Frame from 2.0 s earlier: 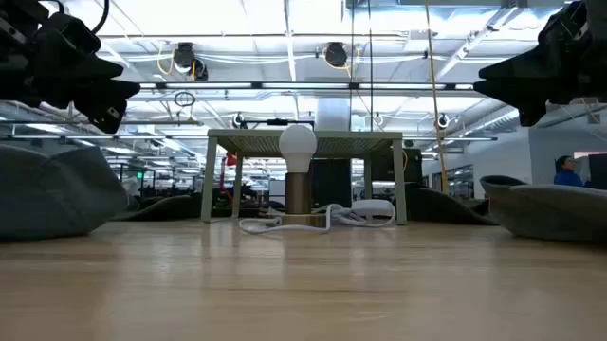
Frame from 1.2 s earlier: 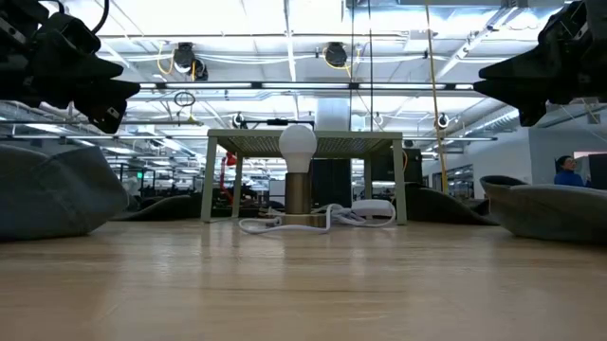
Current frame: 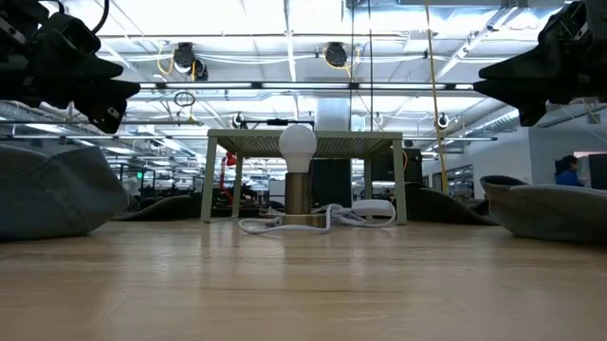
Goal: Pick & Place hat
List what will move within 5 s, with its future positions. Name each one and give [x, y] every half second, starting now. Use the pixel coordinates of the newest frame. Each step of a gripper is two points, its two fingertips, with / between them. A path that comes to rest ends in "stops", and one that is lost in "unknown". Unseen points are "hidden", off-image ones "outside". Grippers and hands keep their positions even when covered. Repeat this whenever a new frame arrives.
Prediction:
robot's right gripper: [477, 89]/[473, 99] [477, 89]/[473, 100] [477, 89]/[473, 100] [477, 90]/[473, 100] [476, 81]/[472, 92] [468, 31]/[465, 43] outside outside outside outside outside

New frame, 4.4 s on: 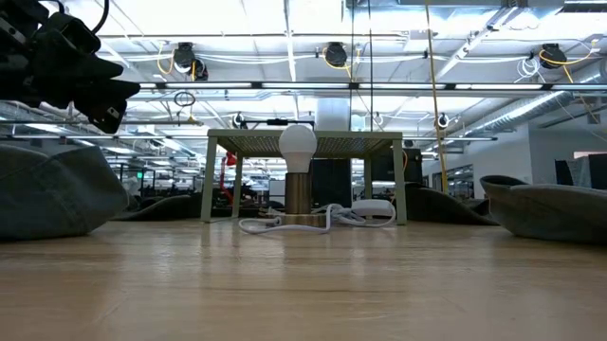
gray baseball cap: [561, 210] [561, 210] [561, 210] [561, 210] [561, 210] [561, 210] [561, 210] [562, 211] [555, 202] [541, 181] [524, 131]
robot's right gripper: outside outside [489, 18]/[513, 33] [509, 75]/[538, 80] [533, 115]/[565, 117] [549, 165]/[580, 166] [565, 197]/outside [568, 200]/[591, 200] [581, 199]/[583, 199] [572, 138]/[573, 138] [580, 70]/[580, 70]

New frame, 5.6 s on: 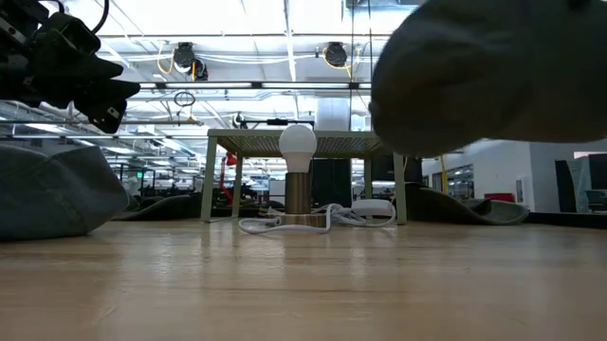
gray baseball cap: [503, 72] [453, 36] [376, 2] hidden hidden hidden hidden hidden hidden hidden hidden
robot's left gripper: [137, 89]/[120, 72] [137, 89]/[120, 72] [137, 89]/[120, 72] [137, 89]/[120, 72] [142, 72]/[126, 54] [139, 21]/outside outside outside outside outside outside
robot's right gripper: [566, 6]/[566, 6] outside outside outside outside outside outside outside outside outside outside

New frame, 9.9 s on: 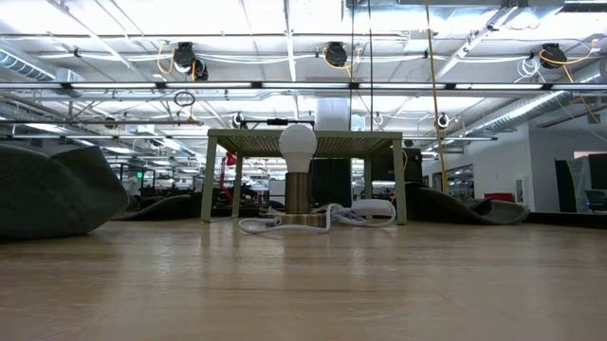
gray baseball cap: hidden hidden hidden hidden hidden [327, 49] [333, 75] [339, 101] [339, 115] [333, 115] [332, 116]
robot's right gripper: outside outside outside outside [375, 9]/[375, 10] [369, 42]/[369, 42] [374, 63]/[374, 64] [381, 101]/[381, 102] [380, 106]/[380, 106] [375, 105]/[375, 106] [375, 106]/[375, 107]

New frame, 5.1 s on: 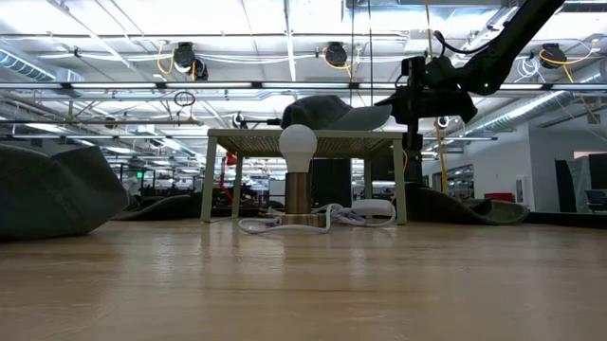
gray baseball cap: [332, 116] [332, 120] [333, 120] [341, 120] [345, 120] [345, 120] [343, 120] stops
robot's right gripper: [375, 105]/[375, 108] [371, 107]/[373, 122] [373, 116]/[377, 134] [390, 115]/[395, 132] [389, 121]/[394, 137] [390, 120]/[394, 131] [390, 124]/[391, 126] [385, 121]/[385, 123] [388, 121]/[394, 140] [414, 125]/[422, 144] [439, 114]/[452, 129]

